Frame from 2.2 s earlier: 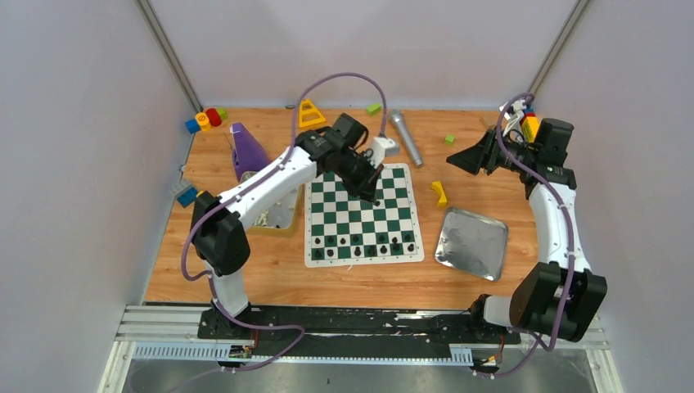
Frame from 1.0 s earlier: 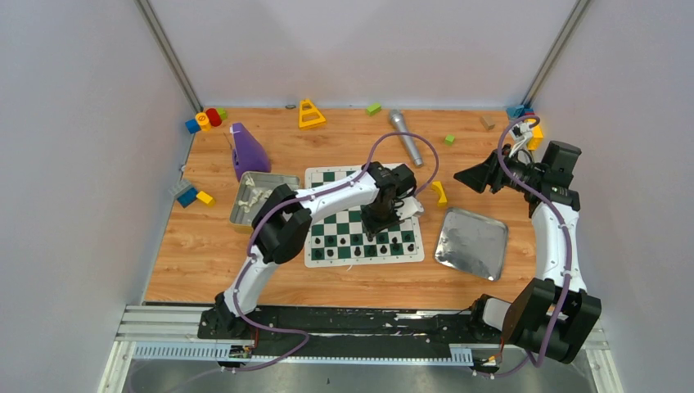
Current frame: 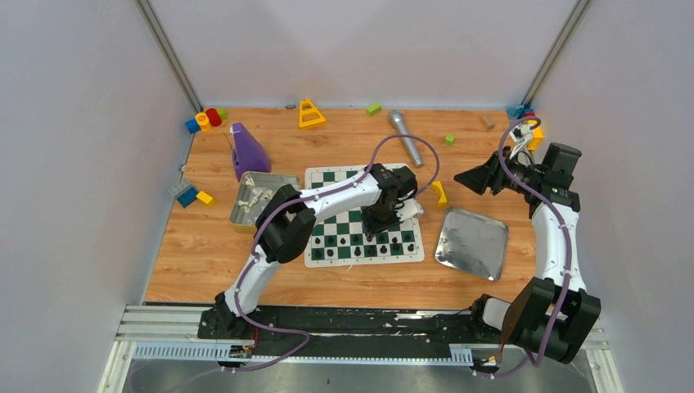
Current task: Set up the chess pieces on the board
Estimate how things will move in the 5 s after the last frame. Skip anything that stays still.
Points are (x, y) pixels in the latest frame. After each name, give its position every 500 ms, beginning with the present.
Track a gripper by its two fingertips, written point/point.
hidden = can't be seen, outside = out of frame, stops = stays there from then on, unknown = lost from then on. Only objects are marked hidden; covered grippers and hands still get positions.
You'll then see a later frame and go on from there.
black chess piece: hidden hidden hidden hidden hidden hidden hidden hidden (239, 247) (225, 249) hidden
metal tin with white chess pieces: (266, 204) (266, 204) (266, 204) (266, 204) (265, 204) (263, 213) (263, 226) (265, 224) (261, 226) (249, 235) (260, 223)
robot's left gripper: (370, 237)/(370, 239) (368, 234)/(371, 242) (360, 208)/(369, 227) (282, 197)/(300, 213) (288, 199)/(301, 209) (285, 219)/(287, 221) (252, 247)/(255, 263) (211, 217)/(234, 230) (228, 230)/(237, 232) (228, 216)/(228, 216) (257, 196)/(257, 196)

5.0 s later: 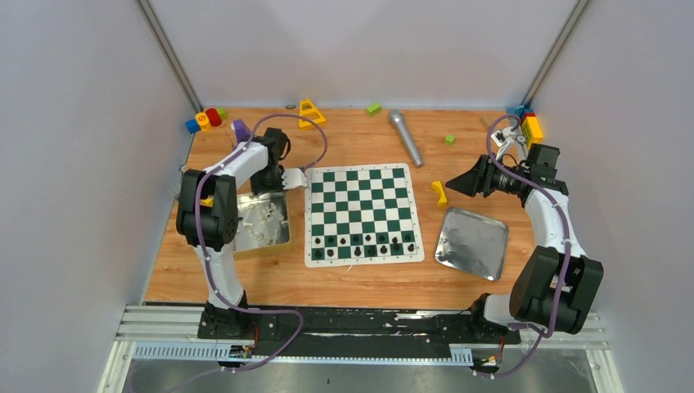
robot's left gripper: (256, 196)/(256, 196) (261, 177)/(262, 192) (234, 181)/(245, 194) (245, 202)/(253, 206) (240, 203)/(247, 204) (244, 201)/(250, 202) (246, 201)/(251, 202) (246, 204)/(250, 205) (244, 205)/(244, 205) (291, 186)/(291, 186) (357, 195)/(357, 195)
robot's right gripper: (446, 183)/(453, 181) (446, 183)/(453, 181) (446, 184)/(453, 181) (446, 184)/(452, 182) (446, 184)/(452, 182) (446, 184)/(452, 182) (446, 184)/(452, 182) (446, 184)/(452, 182) (446, 184)/(452, 182) (424, 169)/(426, 165) (380, 183)/(379, 180)

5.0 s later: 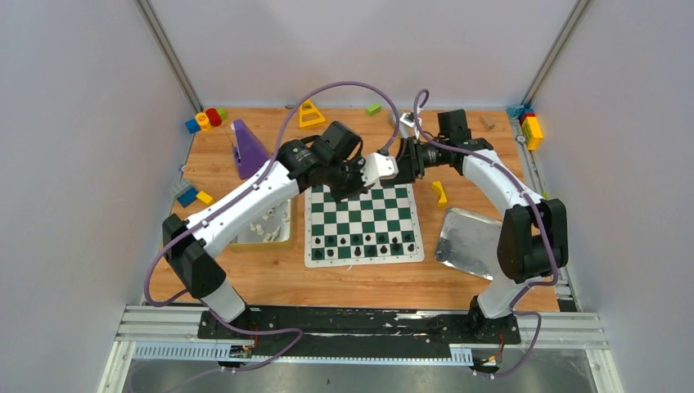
black chess piece: hidden hidden hidden hidden (383, 168) (382, 164) (382, 161) (382, 160) (383, 161) (383, 163) (356, 204)
robot's left gripper: (356, 194)/(356, 194) (357, 195)/(357, 196) (358, 196)/(358, 196) (356, 190)/(358, 197) (348, 149)/(361, 171) (366, 149)/(375, 158) (376, 156)/(380, 159) (383, 158)/(385, 159) (383, 159)/(384, 160) (382, 162)/(383, 162) (351, 201)/(352, 201)
robot's right gripper: (381, 182)/(380, 179) (367, 190)/(368, 188) (361, 191)/(362, 190) (361, 191)/(362, 191) (387, 167)/(387, 167) (386, 161)/(385, 161) (386, 158)/(385, 158) (385, 156)/(384, 157) (385, 156)/(385, 157) (385, 157)/(384, 158) (438, 154)/(441, 154)

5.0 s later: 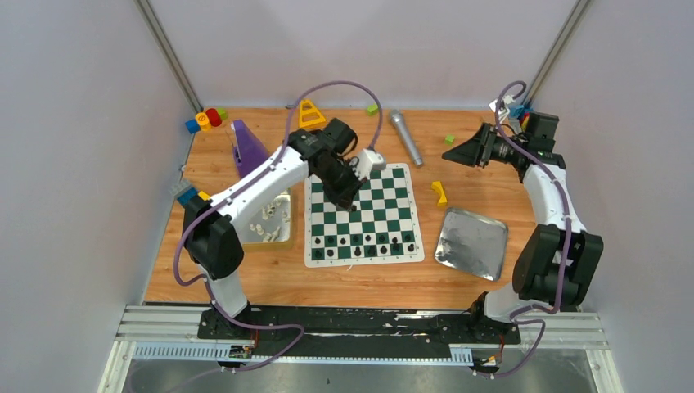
black chess piece: (354, 207) (335, 243) (341, 244) (342, 246) (343, 249) stops
robot's left gripper: (349, 208)/(350, 208) (334, 244)/(334, 245) (340, 246)/(340, 246) (342, 251)/(342, 251) (342, 251)/(342, 252) (344, 251)/(344, 252) (343, 250)/(343, 251) (343, 251)/(343, 252) (344, 248)/(345, 253) (345, 242)/(347, 253) (337, 204)/(345, 222)
robot's right gripper: (442, 155)/(445, 154) (452, 169)/(458, 166) stops

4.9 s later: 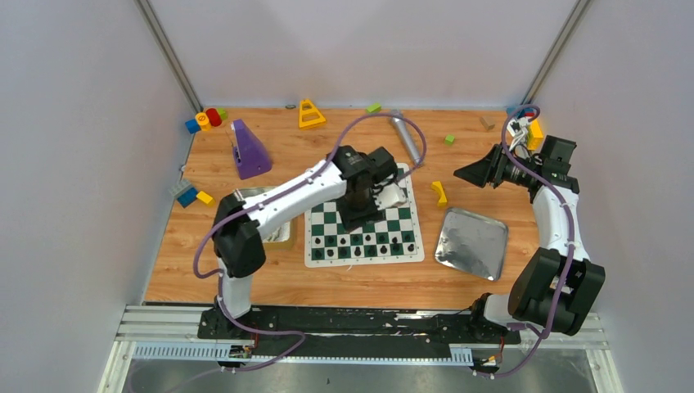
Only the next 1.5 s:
robot's left gripper: (343, 213)/(349, 231) (263, 164)/(289, 181) (217, 167)/(251, 173) (213, 171)/(248, 174)
robot's right gripper: (455, 172)/(461, 169) (457, 169)/(472, 164) (463, 168)/(486, 162) (464, 175)/(491, 170)

